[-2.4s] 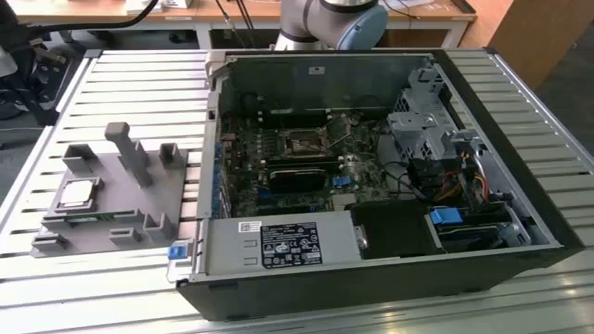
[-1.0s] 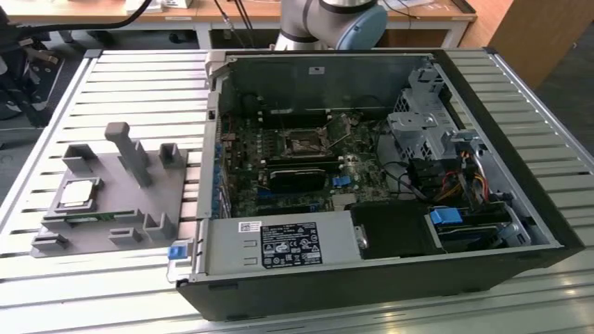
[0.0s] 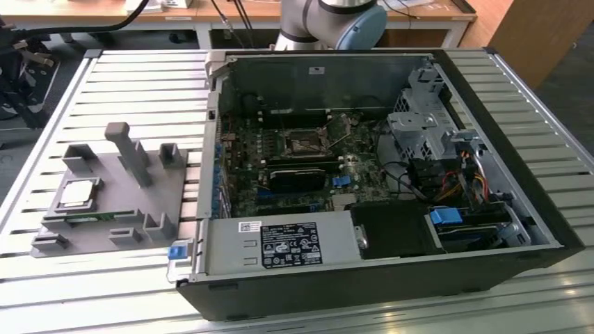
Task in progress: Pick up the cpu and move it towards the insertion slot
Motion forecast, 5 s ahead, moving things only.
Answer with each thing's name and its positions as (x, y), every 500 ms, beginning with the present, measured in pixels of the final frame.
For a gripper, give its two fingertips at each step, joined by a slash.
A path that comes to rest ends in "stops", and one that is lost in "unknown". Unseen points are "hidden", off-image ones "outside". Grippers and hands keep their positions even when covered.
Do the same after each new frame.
gripper: (39, 122)/(39, 122) (45, 124)/(34, 124) (52, 125)/(26, 127) (58, 127)/(18, 129) (63, 131)/(18, 133) (65, 135)/(21, 137) (67, 139)/(24, 141) (71, 142)/(23, 145) (73, 147)/(26, 149) (75, 151)/(28, 154) (77, 155)/(31, 158)

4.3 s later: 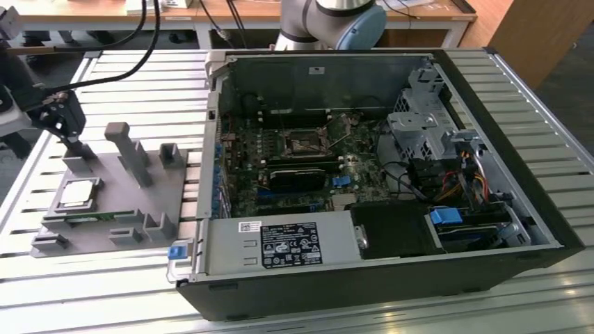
gripper: (74, 149)/(27, 152) (76, 154)/(30, 156) (78, 157)/(32, 160) (79, 160)/(34, 163) (80, 162)/(35, 165) (80, 164)/(36, 167) (81, 167)/(37, 170) (82, 171)/(39, 173) (83, 173)/(40, 176) (84, 175)/(42, 178) (86, 178)/(44, 181)

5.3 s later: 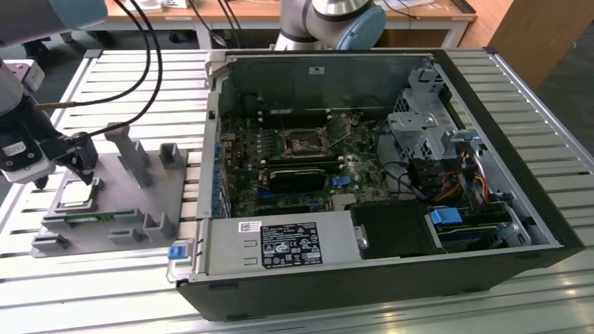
gripper: (87, 180)/(45, 183) (88, 181)/(47, 184) (90, 183)/(49, 186) (92, 186)/(51, 189) (93, 188)/(53, 191) (95, 190)/(55, 193) (96, 191)/(56, 194) stops

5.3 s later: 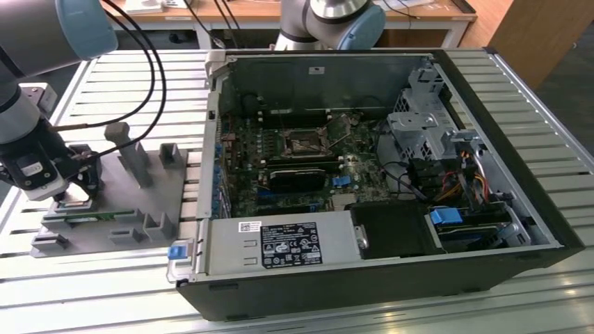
square silver CPU chip: (77, 192) (77, 192) (76, 191) (74, 189) (73, 188) (72, 188) (71, 187) (70, 186) stops
gripper: (93, 193)/(60, 196) (91, 194)/(63, 196) (91, 193)/(62, 196) (89, 192)/(61, 194) (88, 190)/(59, 193) (88, 191)/(59, 192) (87, 190)/(59, 191) (86, 189)/(57, 190) (85, 187)/(56, 189) stops

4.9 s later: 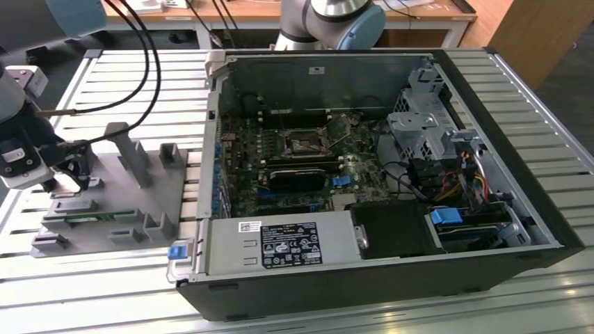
square silver CPU chip: (67, 183) (65, 181) (64, 180) (62, 177) (60, 176) (58, 175) (56, 172) (53, 170) (51, 167) stops
gripper: (83, 185)/(54, 187) (82, 184)/(53, 185) (81, 183)/(51, 184) (79, 181)/(49, 182) (78, 179)/(48, 180) (76, 178)/(46, 179) (74, 175)/(44, 177) (72, 173)/(41, 174) (70, 171)/(39, 172) (68, 168)/(37, 170) (67, 167)/(35, 168)

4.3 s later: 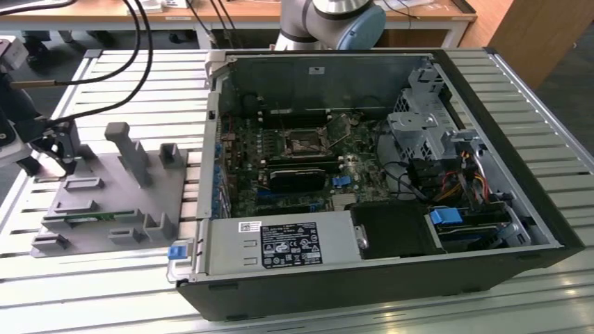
square silver CPU chip: (50, 166) (49, 165) (47, 164) (46, 162) (43, 160) (40, 157) (36, 153) (31, 148) (26, 143) (21, 138) (17, 134)
gripper: (69, 169)/(37, 171) (68, 167)/(36, 169) (67, 167)/(35, 168) (65, 165)/(33, 166) (64, 163)/(31, 164) (61, 160)/(28, 161) (57, 155)/(23, 156) (52, 150)/(18, 151) (48, 145)/(13, 146) (44, 140)/(8, 141) (39, 135)/(2, 136)

